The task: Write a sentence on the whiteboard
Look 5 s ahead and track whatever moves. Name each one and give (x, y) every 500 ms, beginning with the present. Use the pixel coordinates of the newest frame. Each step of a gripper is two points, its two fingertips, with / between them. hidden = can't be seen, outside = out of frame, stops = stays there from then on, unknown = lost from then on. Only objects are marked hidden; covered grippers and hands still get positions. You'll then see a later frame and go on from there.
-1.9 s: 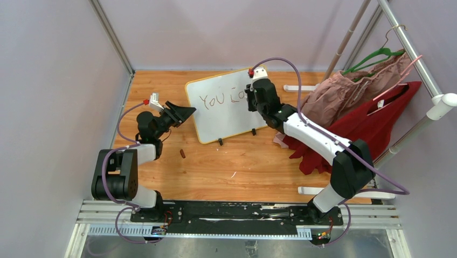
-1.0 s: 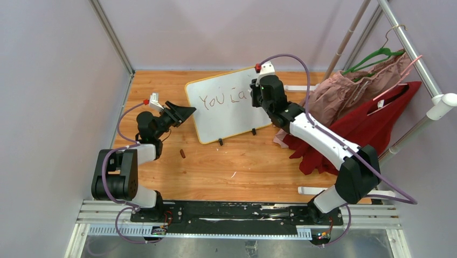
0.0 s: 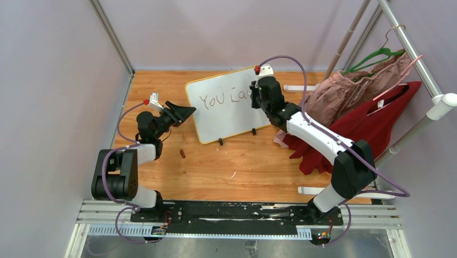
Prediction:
white marker pen: (251, 93) (251, 92) (251, 91) (251, 90) (253, 89) (254, 88) (254, 89) (254, 91) (238, 107) (219, 127) (214, 132)
robot's right gripper: (252, 95)/(254, 95) (254, 103)/(256, 102) (253, 97)/(255, 97) (252, 92)/(253, 92) (254, 90)/(256, 90) (255, 91)/(257, 90) (256, 95)/(258, 95) (258, 93)/(260, 93) (233, 114)/(235, 113) (217, 128)/(219, 127) (216, 134)/(218, 133)

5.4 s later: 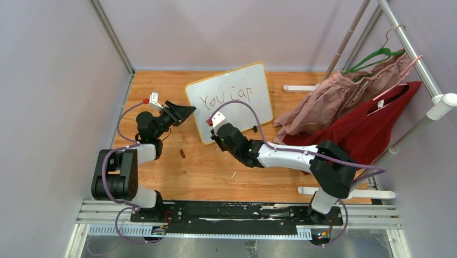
white marker pen: (214, 133) (212, 130) (211, 126) (210, 125) (210, 126) (211, 129) stops
robot's right gripper: (218, 136)/(219, 134) (217, 132)/(218, 131) (214, 127)/(216, 125) (214, 126)/(216, 125) (215, 127)/(216, 126) (216, 132)/(218, 131) (216, 133)/(218, 132) (213, 131)/(215, 129) (212, 135)/(213, 134) (213, 137)/(215, 136) (217, 135)/(218, 134)

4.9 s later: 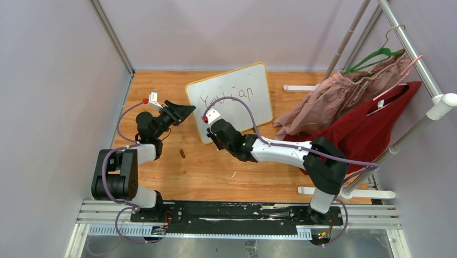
white marker pen: (209, 132) (208, 126) (208, 125) (208, 127) (207, 128) (212, 128) (222, 122) (218, 122) stops
robot's right gripper: (216, 136)/(217, 135) (215, 131)/(217, 130) (215, 130)/(216, 129) (214, 131)/(215, 130) (211, 134)/(213, 133) (218, 133)/(219, 131) (224, 128)/(225, 127) (220, 128)/(222, 127) (220, 130)/(221, 128) stops

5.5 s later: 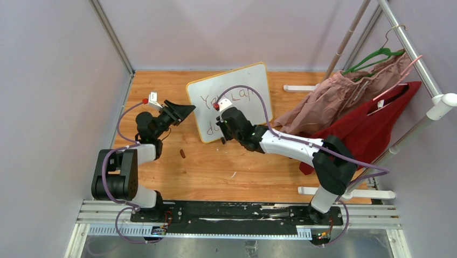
white marker pen: (218, 120) (217, 118) (216, 118) (217, 118) (232, 112) (233, 112) (230, 114) (228, 116) (227, 120) stops
robot's right gripper: (223, 128)/(225, 127) (221, 125)/(223, 124) (220, 125)/(222, 124) (219, 127)/(221, 126) (237, 112)/(239, 112) (233, 113)/(235, 112) (229, 116)/(231, 115) (228, 117)/(230, 117) (228, 121)/(230, 120) (229, 123)/(231, 122) (230, 125)/(231, 124)

